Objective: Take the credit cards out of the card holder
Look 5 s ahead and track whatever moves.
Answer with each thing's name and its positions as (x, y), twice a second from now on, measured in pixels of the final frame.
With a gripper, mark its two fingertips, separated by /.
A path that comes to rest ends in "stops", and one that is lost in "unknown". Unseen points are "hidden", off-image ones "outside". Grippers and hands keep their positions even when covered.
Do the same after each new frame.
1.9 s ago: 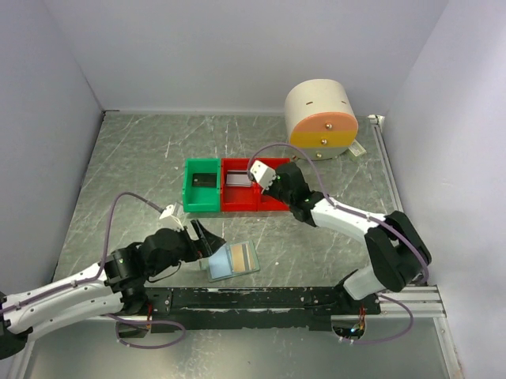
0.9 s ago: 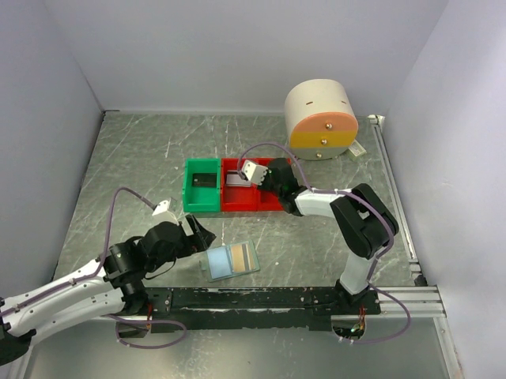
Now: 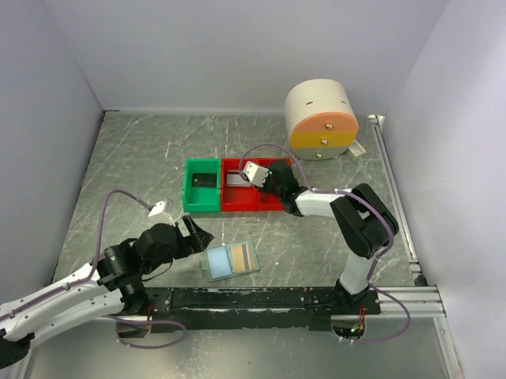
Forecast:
robot's left gripper: (191, 241)/(211, 235) (196, 247)/(216, 241) (206, 259)/(224, 255) (207, 264)/(223, 259) (209, 265)/(218, 262) (207, 266)/(213, 264) stops
robot's right gripper: (273, 181)/(276, 174) (269, 165)/(278, 159) (255, 215)/(262, 214) (246, 247)/(253, 246) (244, 258)/(251, 257) (242, 259)/(249, 258) (242, 250)/(249, 249) (241, 259)/(248, 257) (240, 258)/(248, 257) (237, 258)/(245, 257) (235, 258)/(243, 257)

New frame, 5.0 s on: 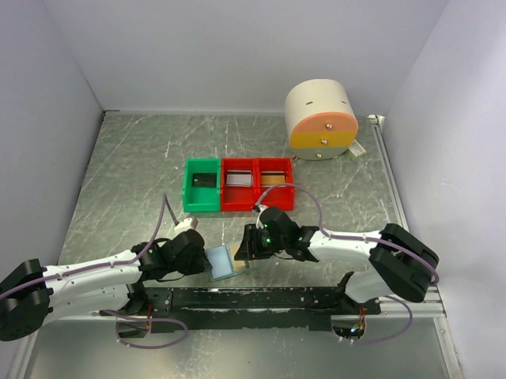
robot's right gripper: (235, 257)/(243, 257) (242, 255)/(251, 255) (238, 257)/(246, 256) (237, 257)/(244, 256) (229, 257)/(236, 256) (220, 259)/(227, 258) (236, 253)/(246, 252) (242, 259)/(252, 257) (236, 259)/(246, 258) (230, 257)/(238, 256) (233, 253)/(243, 252)

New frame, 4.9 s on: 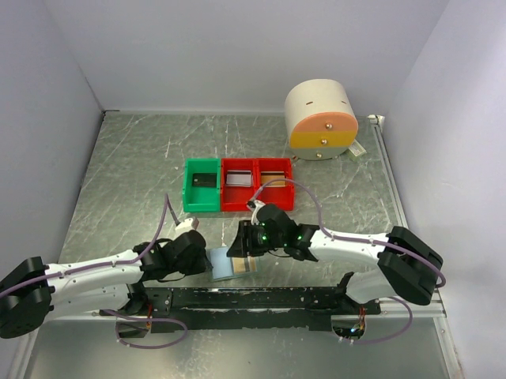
robot's left gripper: (207, 266)/(211, 266) (208, 266)/(212, 265) (207, 266)/(211, 266) (207, 267)/(211, 266) (207, 266)/(211, 266) (207, 267)/(211, 266) (207, 266)/(212, 265) (208, 266)/(212, 265) (209, 266)/(213, 265) (207, 260)/(218, 258) (204, 265)/(213, 263)
robot's right gripper: (228, 254)/(236, 253) (241, 257)/(251, 256) (237, 259)/(246, 258) (234, 260)/(242, 261) (232, 254)/(241, 254) (241, 261)/(251, 261) (242, 260)/(252, 260) (237, 260)/(247, 261) (229, 258)/(237, 259) (241, 255)/(252, 254) (240, 260)/(254, 257)

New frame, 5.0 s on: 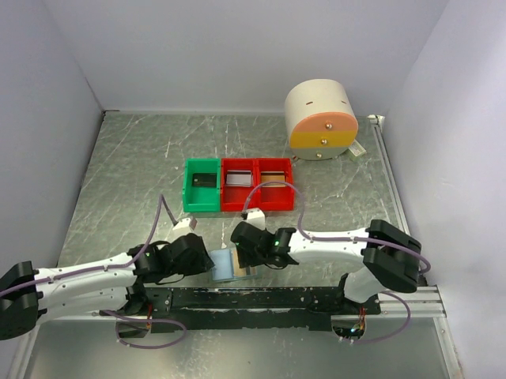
gold credit card: (244, 262) (244, 262) (244, 262) (240, 261) (233, 262) (227, 265) (227, 264) (228, 264) stops
robot's left gripper: (204, 265)/(213, 263) (203, 267)/(211, 265) (205, 267)/(212, 265) (206, 267)/(213, 265) (205, 267)/(212, 265) (202, 265)/(211, 263) (208, 261)/(218, 259) (212, 263)/(219, 262) (213, 264)/(218, 263) stops
robot's right gripper: (240, 260)/(254, 257) (235, 259)/(252, 254) (236, 258)/(250, 254) (233, 259)/(244, 256) (212, 267)/(226, 263) (225, 256)/(236, 254) (228, 261)/(237, 260) (231, 268)/(237, 268) stops

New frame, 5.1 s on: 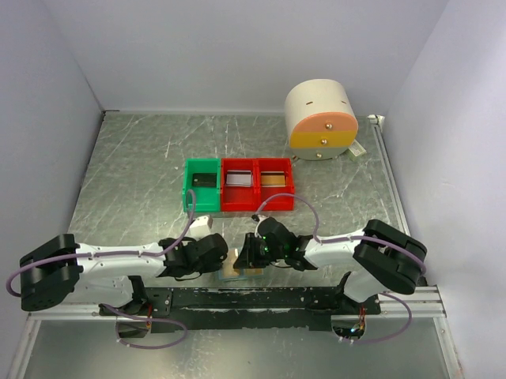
gold credit card: (232, 263) (232, 261) (235, 261) (236, 260) (239, 259) (242, 257) (246, 257) (247, 257) (248, 256) (249, 255) (251, 250)
robot's left gripper: (217, 263)/(221, 262) (219, 262)/(223, 262) (219, 262)/(224, 262) (232, 259)/(238, 259) (231, 263)/(234, 263) stops
robot's right gripper: (234, 265)/(237, 266) (238, 264)/(239, 264) (241, 263)/(242, 263) (241, 263)/(242, 264) (241, 262)/(243, 262) (244, 258)/(244, 258) (244, 260)/(246, 261) (243, 259)/(244, 259) (243, 259)/(246, 260) (243, 256)/(244, 256) (251, 249)/(252, 249)

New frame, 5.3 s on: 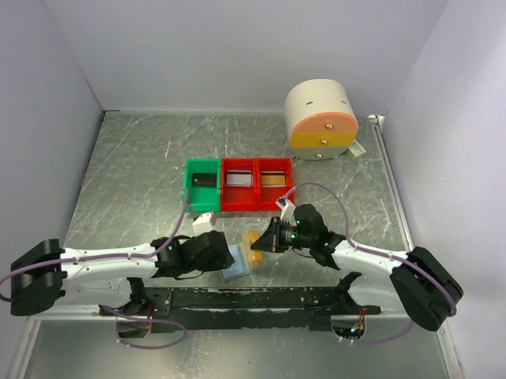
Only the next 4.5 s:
gold credit card: (252, 246) (263, 221) (283, 181) (284, 172) (280, 174) (278, 177) (277, 177) stops
robot's left gripper: (220, 261)/(233, 259) (210, 260)/(231, 256) (201, 242)/(224, 239) (192, 252)/(213, 251) (188, 248)/(208, 244) (180, 263)/(204, 261) (181, 244)/(206, 244) (184, 241)/(209, 242) (182, 230)/(205, 227) (183, 242)/(204, 237)
robot's right gripper: (252, 246)/(252, 246) (260, 219)/(261, 218) (285, 177)/(286, 176) (281, 169)/(282, 168) (283, 174)/(284, 174) (278, 179)/(279, 179) (278, 178)/(279, 177) (275, 180)/(276, 179) (276, 175)/(276, 174) (276, 173)/(276, 172)

